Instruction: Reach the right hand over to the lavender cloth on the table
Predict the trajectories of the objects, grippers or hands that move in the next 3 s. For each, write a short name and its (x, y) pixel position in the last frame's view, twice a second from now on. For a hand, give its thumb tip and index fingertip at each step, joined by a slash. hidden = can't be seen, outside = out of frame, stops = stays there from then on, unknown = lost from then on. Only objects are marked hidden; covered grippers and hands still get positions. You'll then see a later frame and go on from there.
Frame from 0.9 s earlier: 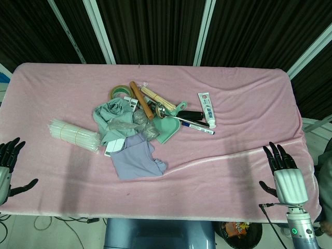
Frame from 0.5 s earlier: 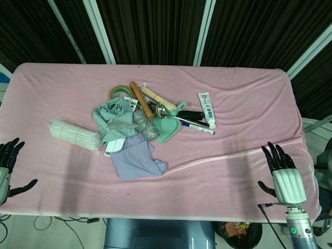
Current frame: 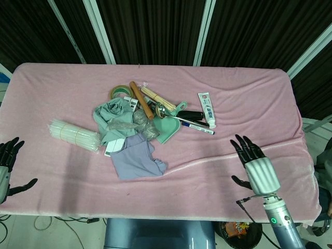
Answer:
lavender cloth: (136, 159) (136, 159) (136, 159) (136, 157) (135, 161) (160, 157) (207, 167)
right robot hand: (232, 177)/(231, 140) (170, 184)/(156, 150) (141, 180)/(129, 151) (132, 174)/(127, 159) (127, 173)/(123, 164) (157, 159)/(153, 149) (208, 170)/(204, 158)

